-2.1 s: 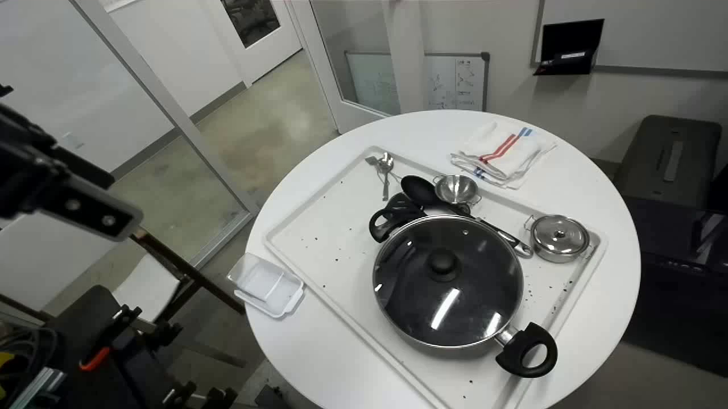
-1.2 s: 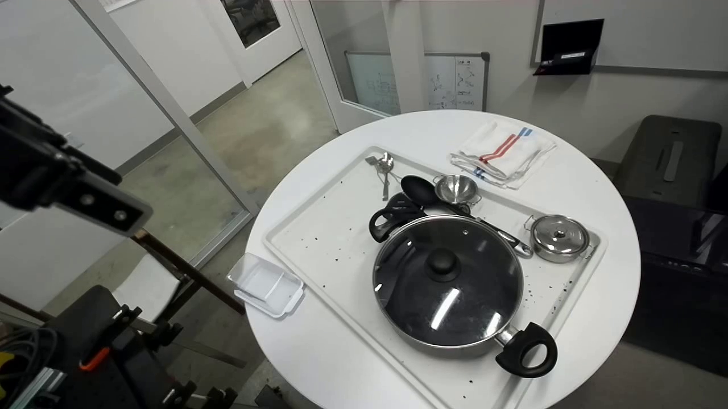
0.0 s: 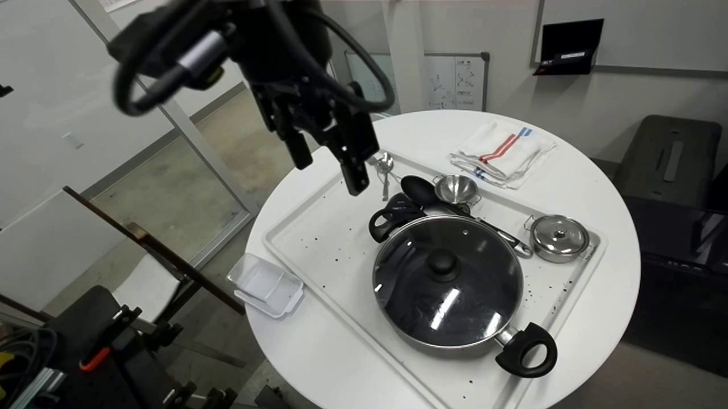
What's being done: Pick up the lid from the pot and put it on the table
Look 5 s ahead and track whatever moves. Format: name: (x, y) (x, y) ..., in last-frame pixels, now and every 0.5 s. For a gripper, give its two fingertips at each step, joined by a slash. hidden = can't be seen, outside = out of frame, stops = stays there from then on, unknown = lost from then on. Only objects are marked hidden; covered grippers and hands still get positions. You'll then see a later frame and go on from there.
glass lid with black knob: (448, 279) (448, 279) (448, 279) (448, 279) (448, 279) (448, 279) (448, 279) (448, 279) (451, 276) (454, 266) (438, 254)
gripper: (359, 192)/(308, 169) (423, 207)/(371, 180) (462, 227)/(412, 197) (478, 244)/(431, 214) (472, 262)/(429, 232) (465, 277)/(424, 246) (457, 276)/(430, 256) (455, 275)/(434, 258) (460, 271)/(438, 255) (464, 260)/(440, 245) (449, 249)/(426, 235)

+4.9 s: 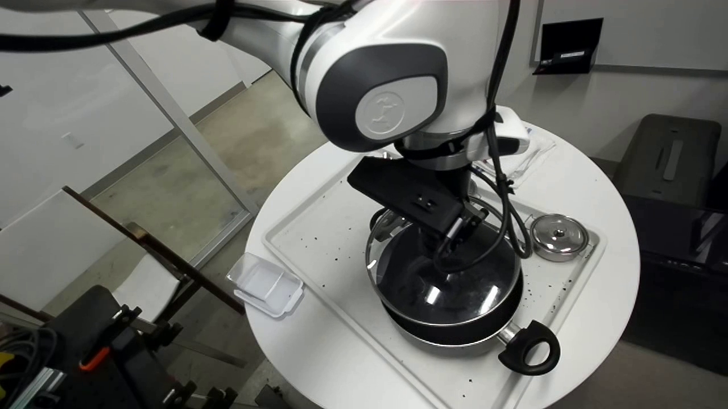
glass lid with black knob: (442, 257) (410, 238) (377, 219) (345, 207) (314, 208) (297, 213) (298, 226) (300, 237) (301, 239) (307, 240) (316, 241)
gripper: (452, 252)/(429, 238) (427, 223)/(403, 212) (390, 201)/(368, 197) (348, 191)/(327, 192) (314, 191)/(294, 195) (300, 195)/(281, 199) (303, 211)/(284, 214) (305, 224)/(285, 227) (309, 224)/(289, 226) (311, 225)/(290, 227) (318, 232)/(299, 234)

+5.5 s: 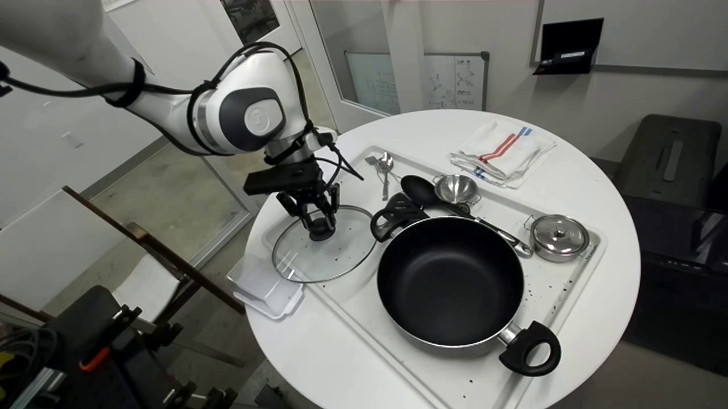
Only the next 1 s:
glass lid with black knob: (324, 242) (332, 244) (341, 241)
gripper: (332, 229)/(313, 230) (339, 232)/(321, 233) (346, 227)/(329, 229)

